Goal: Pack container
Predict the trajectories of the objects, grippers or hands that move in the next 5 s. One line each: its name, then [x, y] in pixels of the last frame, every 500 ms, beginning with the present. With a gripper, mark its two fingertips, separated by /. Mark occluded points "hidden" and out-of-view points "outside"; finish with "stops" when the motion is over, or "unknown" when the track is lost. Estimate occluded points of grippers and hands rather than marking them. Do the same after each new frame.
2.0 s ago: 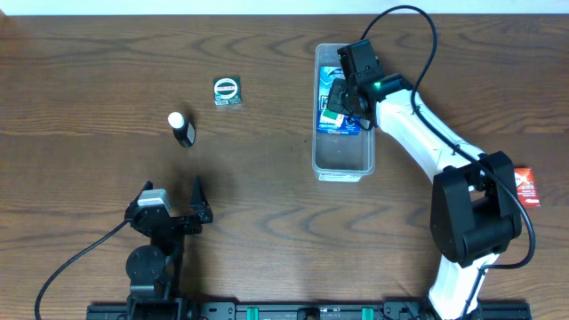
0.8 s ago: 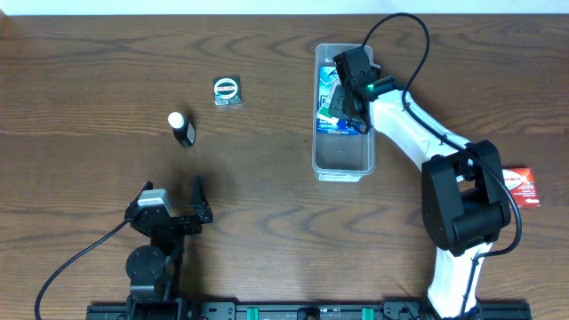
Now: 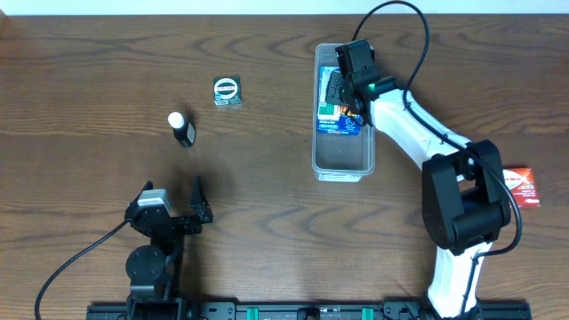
robot's right gripper: [339, 87]/[344, 88] [340, 85]/[344, 86] [334, 57]/[367, 63] [405, 63]/[457, 79] [471, 124]/[525, 151] [471, 139]/[515, 175] [475, 160]/[502, 202] [516, 158]/[529, 203] [530, 169]/[538, 214] [535, 170]/[542, 214] [527, 165]/[537, 206]

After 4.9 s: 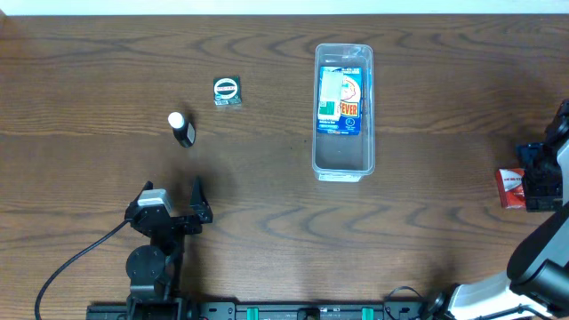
red and white box: [518, 188] [518, 188] [518, 188] [518, 189] [519, 191] [516, 190] [511, 188] [492, 164] [434, 112] [381, 67] [357, 44]
robot's right gripper: [529, 168]/[538, 210] [521, 174]/[531, 213] [517, 166]/[528, 206] [514, 171]/[525, 210] [510, 176]/[520, 213] [514, 178]/[525, 214] [509, 178]/[520, 209] [481, 157]/[497, 187] [421, 86]/[440, 115] [354, 71]/[382, 92] [338, 45]/[371, 62]

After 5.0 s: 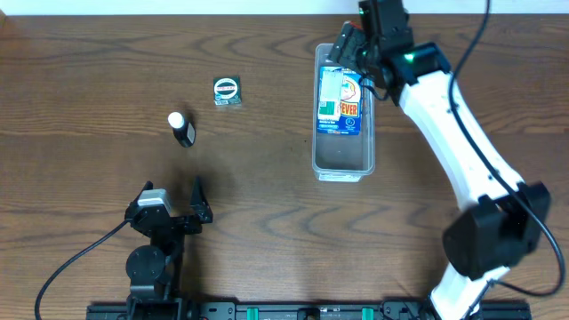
red and white box: [357, 44] hidden hidden [347, 82] [348, 89] stops
robot's left gripper: [152, 183]/[197, 178] [152, 183]/[197, 178] [152, 183]/[197, 178] [152, 183]/[197, 178] [152, 183]/[197, 178] [152, 183]/[197, 178] [152, 183]/[197, 178] [152, 183]/[197, 178] [152, 183]/[197, 178] [152, 183]/[197, 178] [150, 169]/[199, 172]
robot's right gripper: [338, 45]/[371, 62] [331, 61]/[364, 76] [329, 68]/[361, 81] [330, 71]/[363, 84] [330, 74]/[364, 87] [329, 70]/[367, 84] [355, 39]/[399, 59] [441, 58]/[484, 86] [476, 81]/[513, 112] [466, 97]/[502, 125] [466, 97]/[502, 125]

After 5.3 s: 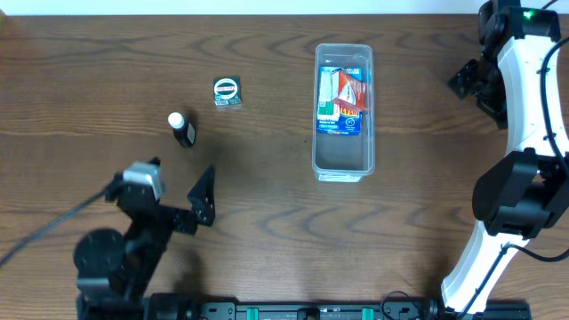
robot's left gripper: [161, 154]/[212, 165] [150, 154]/[202, 152] [148, 115]/[197, 111] [147, 109]/[193, 105] [134, 116]/[178, 109] [144, 120]/[186, 114] [148, 125]/[189, 118] [153, 125]/[189, 119] stops

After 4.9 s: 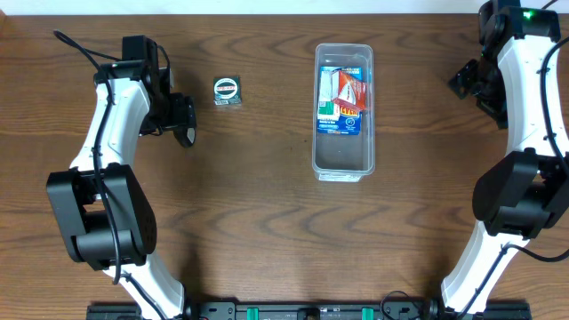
dark bottle with white cap: [182, 130] [182, 130] [182, 130] [182, 130] [181, 130] [180, 132] [210, 127] [246, 120] [295, 125] [340, 136] [349, 134]
robot's left gripper: [156, 127]/[191, 123] [158, 124]/[189, 120] [164, 123]/[184, 121] [168, 122]/[184, 120] [170, 121]/[182, 120] [170, 124]/[182, 122] [160, 94]/[174, 92] [209, 87]/[223, 90] [300, 107]/[311, 112] [339, 119]/[349, 124] [345, 117]/[355, 122]

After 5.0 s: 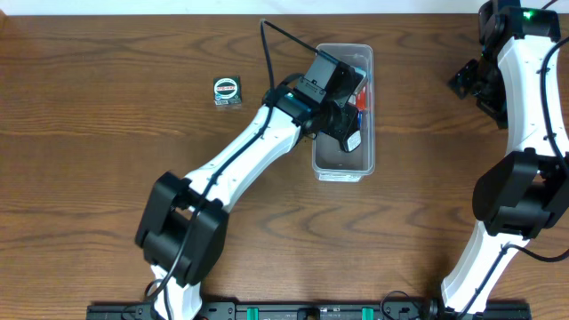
robot's left gripper: [345, 117]/[355, 122] [342, 120]/[352, 125] [342, 117]/[352, 123] [339, 114]/[358, 124] [329, 78]/[358, 92] [193, 64]/[235, 60] [196, 89]/[232, 81] [196, 84]/[231, 79] [201, 79]/[237, 76] [203, 89]/[238, 86] [207, 94]/[241, 91]

